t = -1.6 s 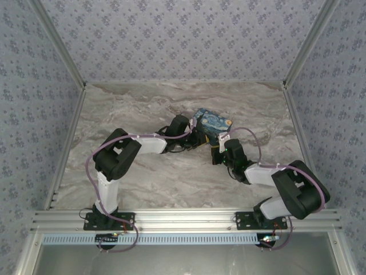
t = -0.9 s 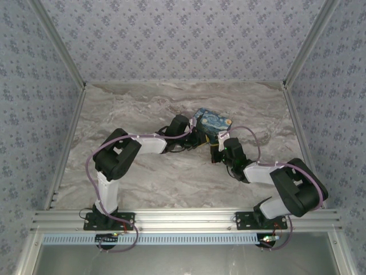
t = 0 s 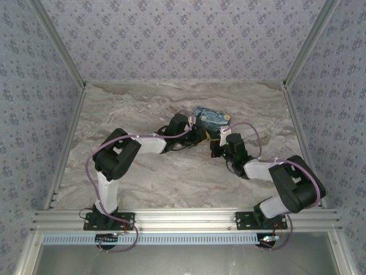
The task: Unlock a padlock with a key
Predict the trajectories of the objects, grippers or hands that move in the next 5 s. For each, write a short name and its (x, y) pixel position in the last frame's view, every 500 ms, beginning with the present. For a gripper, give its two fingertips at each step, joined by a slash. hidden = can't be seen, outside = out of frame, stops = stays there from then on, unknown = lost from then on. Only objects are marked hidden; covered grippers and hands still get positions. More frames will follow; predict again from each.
robot's left gripper: (209, 138)/(210, 137) (209, 136)/(210, 135) (205, 142)/(210, 138) (195, 142)/(200, 137) (199, 140)/(202, 136) (200, 144)/(204, 139) (202, 144)/(206, 140) (205, 142)/(207, 139) stops
robot's right gripper: (212, 141)/(212, 141) (211, 139)/(212, 139) (210, 148)/(210, 148) (209, 148)/(209, 148) (206, 148)/(206, 148) (206, 147)/(206, 147) (206, 147)/(206, 147) (206, 146)/(206, 146) (205, 144)/(207, 147) (210, 141)/(219, 146) (223, 130)/(238, 135)

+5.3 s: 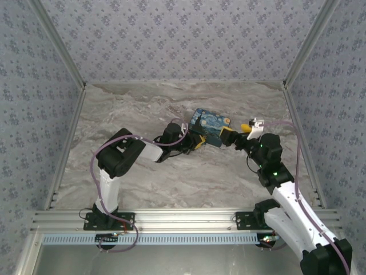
robot's right gripper: (224, 127)/(242, 125) (224, 129)/(245, 122) (213, 142)/(232, 127) (210, 157)/(217, 138) (206, 150)/(210, 139) (206, 148)/(209, 142) (204, 146)/(207, 141) (205, 143)/(205, 142) (204, 144)/(204, 144) (203, 145)/(203, 145) (203, 148)/(203, 148)

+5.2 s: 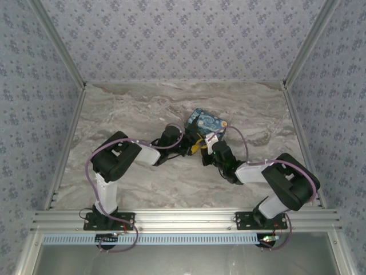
robot's left gripper: (200, 144)/(203, 137) (190, 129)/(194, 121) (186, 115)/(192, 106) (187, 110)/(193, 102) (176, 110)/(184, 103) (179, 110)/(188, 105) (187, 117)/(195, 111) (191, 127)/(199, 122) stops
robot's right gripper: (203, 147)/(203, 147) (206, 148)/(207, 148) (209, 150)/(210, 150) (208, 152)/(209, 153) (211, 148)/(218, 154) (212, 139)/(222, 145) (202, 141)/(213, 145) (198, 138)/(208, 142) (200, 138)/(207, 141) stops

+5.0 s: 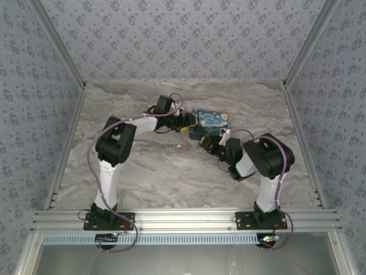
blue Starry Night tin box: (208, 126) (208, 125) (205, 126) (203, 126) (200, 127) (197, 127) (191, 125) stops
small blue padlock: (202, 143) (203, 143) (205, 142) (208, 140) (210, 139) (215, 137) (217, 144) (214, 162) (214, 168) (214, 174) (214, 175)
small metal key: (200, 147) (200, 148) (202, 147) (204, 145) (207, 143) (212, 142) (214, 150) (214, 169) (215, 175) (215, 180) (215, 182)
robot's left gripper: (192, 127)/(199, 123) (191, 126)/(198, 122) (189, 128)/(196, 124) (185, 132)/(193, 128) (184, 135)/(191, 131) (180, 135)/(187, 130) (169, 129)/(177, 124) (153, 103)/(165, 100) (145, 102)/(157, 97) (144, 102)/(156, 98) (130, 99)/(146, 97)
robot's right gripper: (203, 138)/(205, 140) (205, 139)/(206, 139) (207, 140)/(207, 140) (209, 139)/(209, 139) (214, 135)/(214, 135) (220, 131)/(220, 131) (218, 139)/(218, 139) (214, 161)/(215, 162) (215, 171)/(215, 171) (213, 170)/(217, 171) (223, 149)/(234, 151)

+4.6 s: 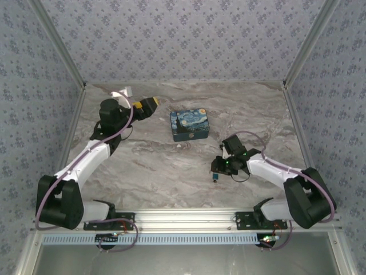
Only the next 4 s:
robot's left gripper: (143, 102)/(155, 98) (125, 98)/(142, 97) (104, 106)/(125, 104) (109, 117)/(130, 114) (111, 120)/(132, 117) (112, 126)/(132, 125) (107, 128)/(127, 127) (107, 136)/(127, 135) (104, 130)/(123, 128)
robot's right gripper: (213, 169)/(218, 170) (229, 144)/(243, 147) (250, 133)/(271, 138) (253, 141)/(274, 145) (250, 141)/(271, 144) (245, 134)/(266, 134) (245, 128)/(264, 129) stops

